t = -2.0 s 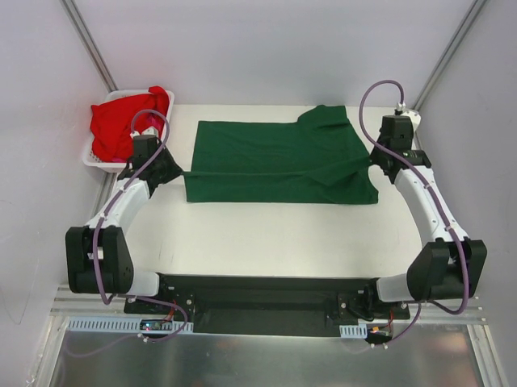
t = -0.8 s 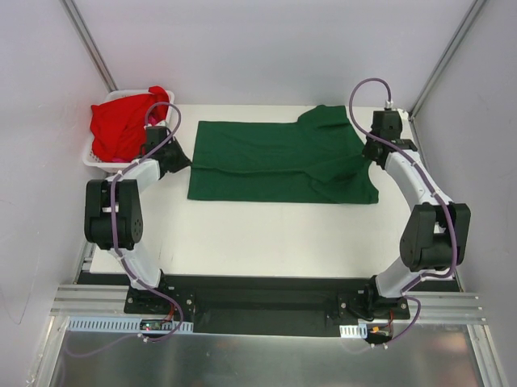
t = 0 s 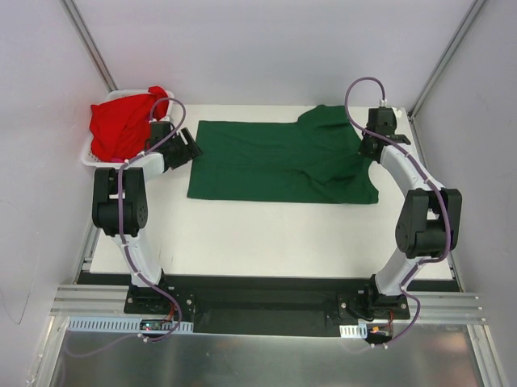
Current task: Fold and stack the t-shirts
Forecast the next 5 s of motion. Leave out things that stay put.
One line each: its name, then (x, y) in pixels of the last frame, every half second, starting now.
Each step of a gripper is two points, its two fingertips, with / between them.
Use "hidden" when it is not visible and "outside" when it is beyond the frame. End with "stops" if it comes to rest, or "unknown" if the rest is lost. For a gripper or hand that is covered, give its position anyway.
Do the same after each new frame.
robot's left gripper: (186, 159)/(200, 152) (185, 152)/(201, 144) (215, 165)/(231, 161) (218, 173)/(234, 170) (219, 175)/(234, 172) (226, 182)/(234, 181) (231, 180)/(232, 180) stops
robot's right gripper: (369, 152)/(369, 152) (359, 149)/(371, 153) (355, 152)/(365, 156) (330, 169)/(339, 172) (327, 172)/(336, 176) (328, 184)/(330, 184) (332, 185)/(332, 185) (334, 184)/(334, 184) (331, 186)/(331, 186) (325, 195)/(325, 195) (322, 197)/(322, 197)

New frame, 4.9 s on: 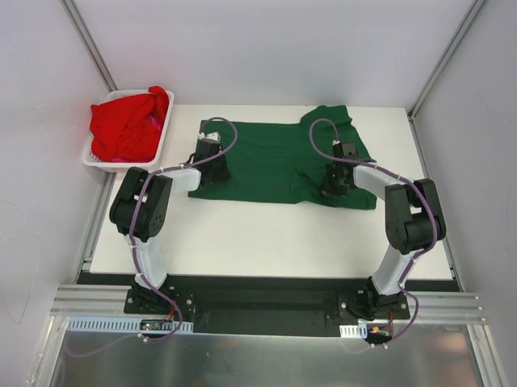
dark green t-shirt: (284, 160) (280, 171) (275, 181) (271, 188) (268, 189) (263, 194) (260, 198) (263, 202) (270, 205) (274, 207) (275, 207)
robot's left gripper: (229, 177)/(229, 177) (233, 196)/(233, 196) (227, 213)/(227, 213) (216, 219)/(217, 219) (214, 220)/(214, 220) (208, 221)/(209, 221) (202, 223)/(202, 223) (201, 221)/(202, 221) (201, 220)/(202, 220) (202, 218)/(202, 218) (210, 209)/(212, 209)
robot's right gripper: (323, 196)/(323, 196) (321, 197)/(321, 197) (320, 205)/(320, 205) (319, 204)/(319, 204) (324, 192)/(324, 192) (318, 204)/(318, 204) (310, 214)/(310, 214) (312, 221)/(312, 221) (320, 228)/(320, 228) (326, 230)/(326, 230) (323, 213)/(334, 214)

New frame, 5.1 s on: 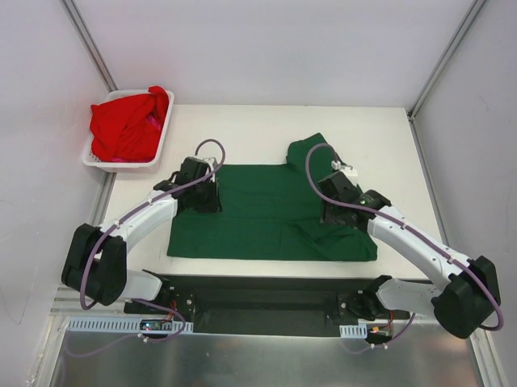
robot's left gripper: (218, 209)/(222, 209) (266, 220)/(280, 223) (317, 239)/(326, 243) (312, 236)/(322, 242) (308, 231)/(318, 242) (305, 229)/(315, 241) (311, 231)/(320, 243) (311, 226)/(320, 238) (314, 230)/(314, 231) stops
robot's right gripper: (326, 217)/(339, 218) (349, 214)/(362, 218) (362, 212)/(376, 217) (364, 214)/(377, 219) (363, 216)/(377, 221) (361, 218)/(375, 222) stops

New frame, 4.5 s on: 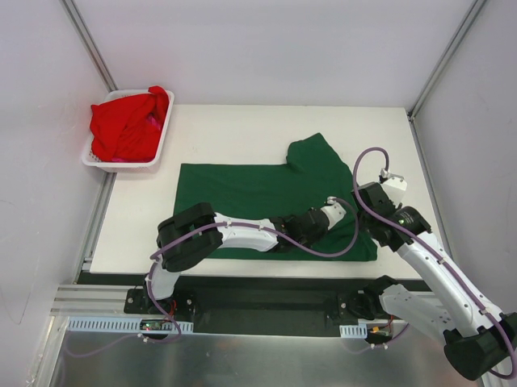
robot's left gripper: (314, 230)/(314, 231) (315, 227)/(316, 228) (316, 224)/(316, 224) (309, 217)/(310, 218) (302, 206)/(313, 221) (291, 198)/(306, 215) (281, 189)/(296, 204) (271, 184)/(288, 198) (266, 189)/(282, 201) (273, 195)/(287, 203) (283, 192)/(295, 200)
robot's right gripper: (364, 220)/(377, 225) (361, 221)/(374, 225) (361, 221)/(374, 225) (360, 221)/(374, 225) (360, 221)/(373, 225) (358, 224)/(371, 229) (355, 224)/(368, 229) (352, 228)/(358, 230) (356, 217)/(366, 222) (353, 208)/(361, 213) (353, 209)/(361, 214)

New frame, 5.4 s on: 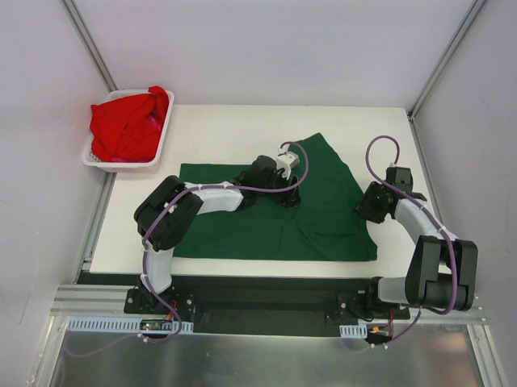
robot's left gripper: (290, 192)/(301, 200) (294, 193)/(305, 200) (296, 196)/(305, 202) (299, 196)/(307, 201) (302, 198)/(309, 203) stops
robot's right gripper: (354, 210)/(362, 215) (354, 208)/(361, 213) (354, 207)/(361, 211) (354, 207)/(359, 211) (353, 207)/(358, 211) (355, 209)/(355, 210) (355, 208)/(355, 208) (356, 204)/(356, 204) (356, 202)/(356, 202) (354, 200)/(361, 205) (353, 202)/(360, 206)

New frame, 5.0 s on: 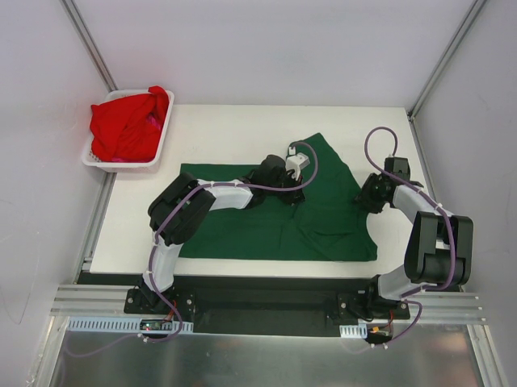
robot's left gripper: (305, 198)/(306, 198) (305, 198)/(305, 199) (304, 199)/(305, 199) (303, 197)/(304, 198) (303, 197)/(304, 198) (299, 198)/(299, 199) (297, 197)/(298, 197) (294, 197)/(295, 197) (292, 194)/(293, 195) stops
robot's right gripper: (353, 202)/(360, 206) (352, 205)/(359, 210) (355, 209)/(355, 209) (356, 203)/(356, 203) (356, 198)/(356, 198) (352, 192)/(352, 192) (349, 185)/(349, 185) (346, 180)/(346, 180) (341, 181)/(341, 181) stops

